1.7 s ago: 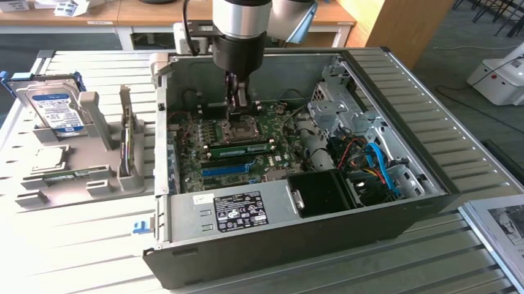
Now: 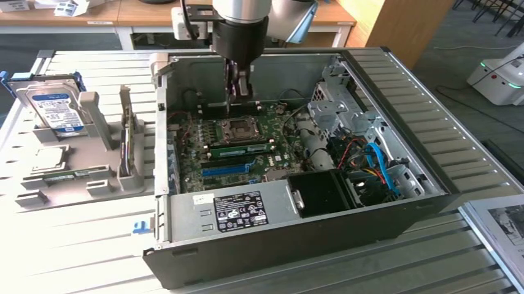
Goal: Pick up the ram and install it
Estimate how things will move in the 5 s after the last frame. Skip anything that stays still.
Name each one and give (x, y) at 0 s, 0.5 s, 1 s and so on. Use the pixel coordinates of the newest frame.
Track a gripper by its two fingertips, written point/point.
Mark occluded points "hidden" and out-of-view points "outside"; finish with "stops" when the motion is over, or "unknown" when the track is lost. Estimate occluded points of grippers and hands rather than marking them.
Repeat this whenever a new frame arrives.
robot gripper: (232, 114)/(232, 111) (232, 112)/(232, 110) (233, 111)/(233, 109) (234, 111)/(234, 108) (236, 111)/(236, 108) (237, 110)/(237, 108) (239, 110)/(239, 108) (242, 110)/(242, 108) (243, 110)/(243, 108) stops

